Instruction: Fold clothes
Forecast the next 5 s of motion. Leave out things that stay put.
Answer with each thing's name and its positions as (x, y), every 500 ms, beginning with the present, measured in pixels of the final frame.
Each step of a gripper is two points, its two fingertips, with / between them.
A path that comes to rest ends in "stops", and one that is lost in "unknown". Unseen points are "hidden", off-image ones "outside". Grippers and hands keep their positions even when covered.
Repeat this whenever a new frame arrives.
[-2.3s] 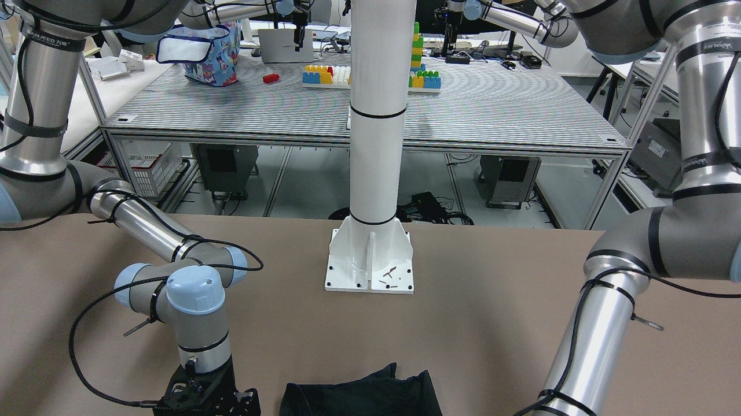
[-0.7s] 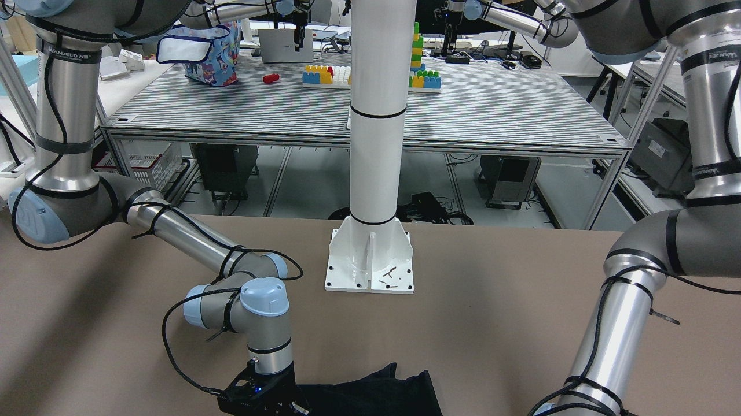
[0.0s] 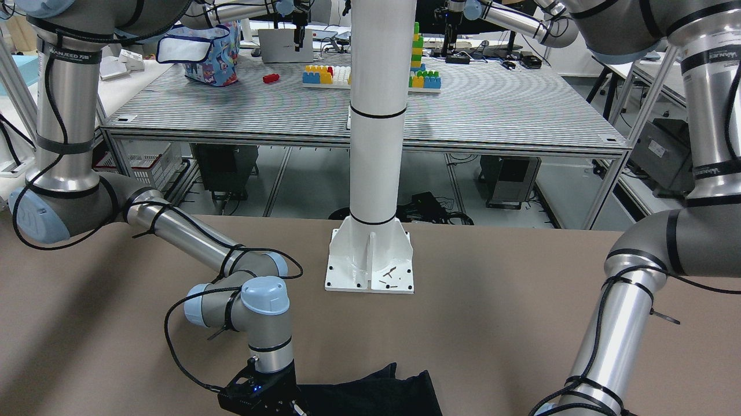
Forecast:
left gripper: outside outside outside outside outside outside outside (296, 375)/(333, 368) (304, 364)/(341, 356) (310, 361)/(335, 356) (316, 359)/(327, 357)

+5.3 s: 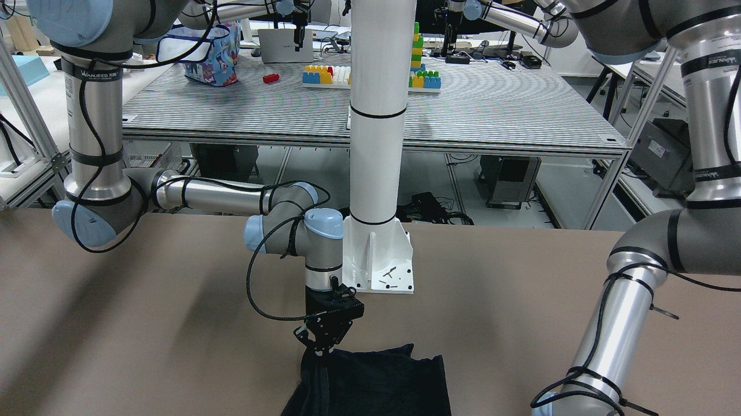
left gripper: (318, 358)/(323, 357) (308, 350)/(313, 350) (299, 344)/(306, 343) (298, 347)/(333, 341) outside outside outside outside outside outside (273, 381)/(307, 393)

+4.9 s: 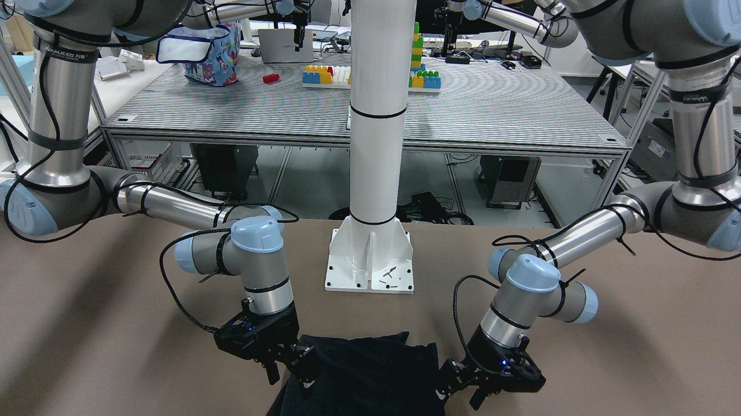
left gripper: (273, 384)/(308, 396) (272, 368)/(305, 380) (272, 365)/(304, 377) (272, 365)/(304, 377) (269, 368)/(301, 380) (268, 372)/(299, 383) (276, 375)/(301, 385) (287, 376)/(303, 383) (297, 376)/(305, 380) (301, 375)/(306, 377) (302, 371)/(307, 373)
right gripper: (438, 404)/(474, 408) (425, 362)/(459, 366) (423, 354)/(449, 358) (424, 355)/(440, 357) (427, 355)/(436, 356) (430, 355)/(434, 356) (430, 355)/(434, 356) (430, 355)/(434, 356) (430, 355)/(434, 356) (428, 353)/(433, 354) (426, 349)/(431, 350)

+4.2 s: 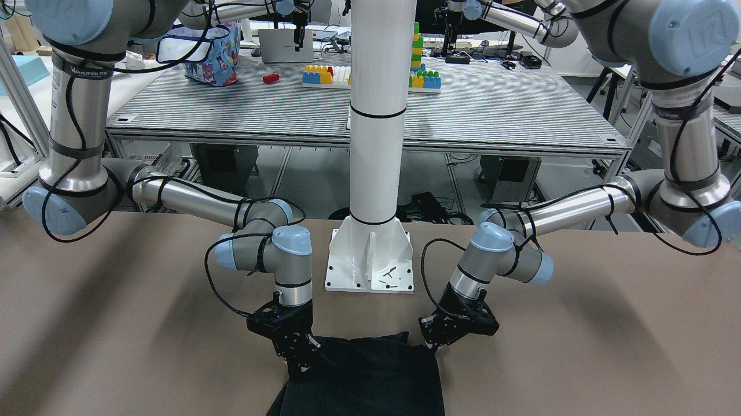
black garment: (362, 378) (362, 378) (361, 375) (355, 366) (346, 363) (320, 390) (301, 410) hidden hidden hidden hidden
left gripper: (301, 377)/(306, 379) (302, 373)/(306, 376) (301, 364)/(306, 366) (297, 341)/(302, 343) (294, 322)/(299, 325) outside outside outside outside outside outside
right gripper: (430, 355)/(434, 356) (427, 351)/(432, 352) (427, 346)/(432, 347) (430, 338)/(434, 339) (432, 330)/(437, 332) outside outside outside outside outside outside

